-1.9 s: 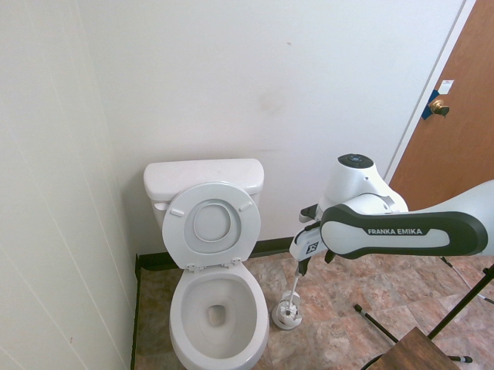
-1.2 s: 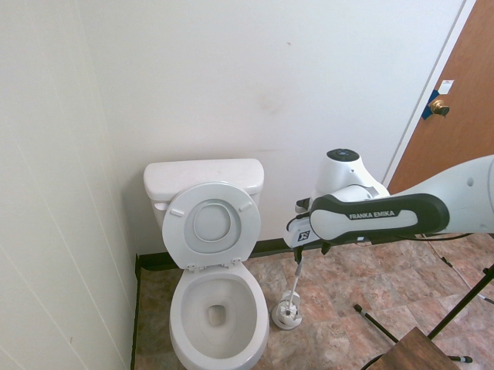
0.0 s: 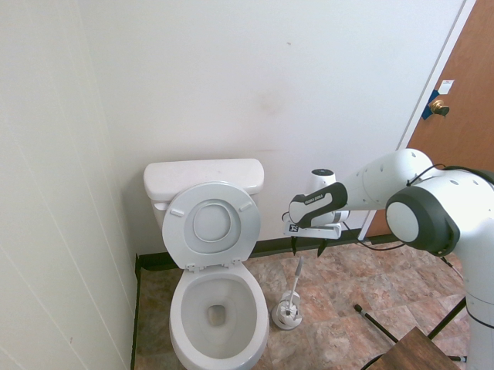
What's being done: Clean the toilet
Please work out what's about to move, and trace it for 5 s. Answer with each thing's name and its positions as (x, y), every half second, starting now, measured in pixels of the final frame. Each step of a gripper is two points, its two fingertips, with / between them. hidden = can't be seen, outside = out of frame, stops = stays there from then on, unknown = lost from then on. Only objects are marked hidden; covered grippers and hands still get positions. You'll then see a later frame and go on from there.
white toilet brush: (292, 295) (292, 295) (292, 295) (292, 295) (292, 295) (292, 295) (292, 295) (292, 292) (292, 282) (298, 259) (298, 235)
robot gripper: (295, 256)/(318, 257) (291, 263)/(312, 266) (289, 265)/(310, 268) (288, 267)/(308, 270) (288, 267)/(305, 270) (292, 267)/(303, 269) (295, 267)/(302, 268) (296, 265)/(301, 265) (296, 252)/(302, 253) (302, 229)/(309, 229) (303, 204)/(310, 203)

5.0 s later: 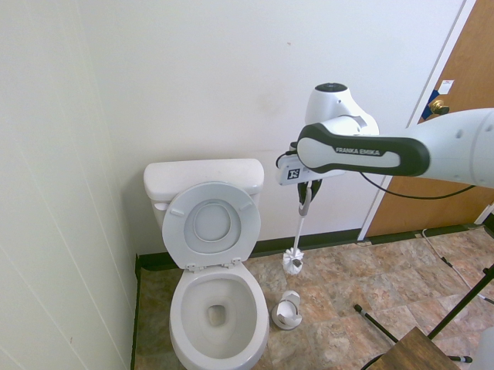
white toilet brush: (298, 235) (246, 254) (222, 271) (215, 282) (208, 285) (203, 294) (210, 304) (223, 308) (235, 298) (232, 285) (216, 283)
robot gripper: (303, 204)/(310, 203) (252, 224)/(259, 222) (225, 245)/(232, 243) (213, 262)/(219, 259) (205, 267)/(211, 265) (198, 278)/(204, 276) (205, 292)/(212, 289) (222, 295)/(228, 293) (239, 281)/(245, 279) (234, 265)/(240, 263) (211, 263)/(217, 262)

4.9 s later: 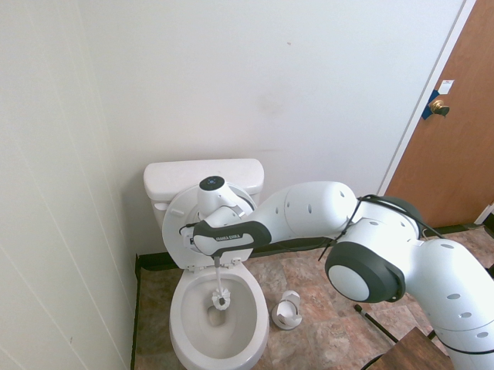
white toilet brush: (219, 281) (208, 289) (223, 281) (242, 265) (276, 251) (295, 257) (300, 274) (301, 282) (301, 284) (300, 286) (299, 290)
robot gripper: (215, 261)/(220, 260) (202, 269)/(208, 267) (217, 258)/(224, 256) (240, 238)/(247, 235) (277, 225)/(284, 223) (297, 232)/(304, 231) (304, 249)/(310, 249) (306, 258)/(312, 259) (305, 261)/(311, 262) (305, 264)/(311, 265) (303, 268)/(309, 268)

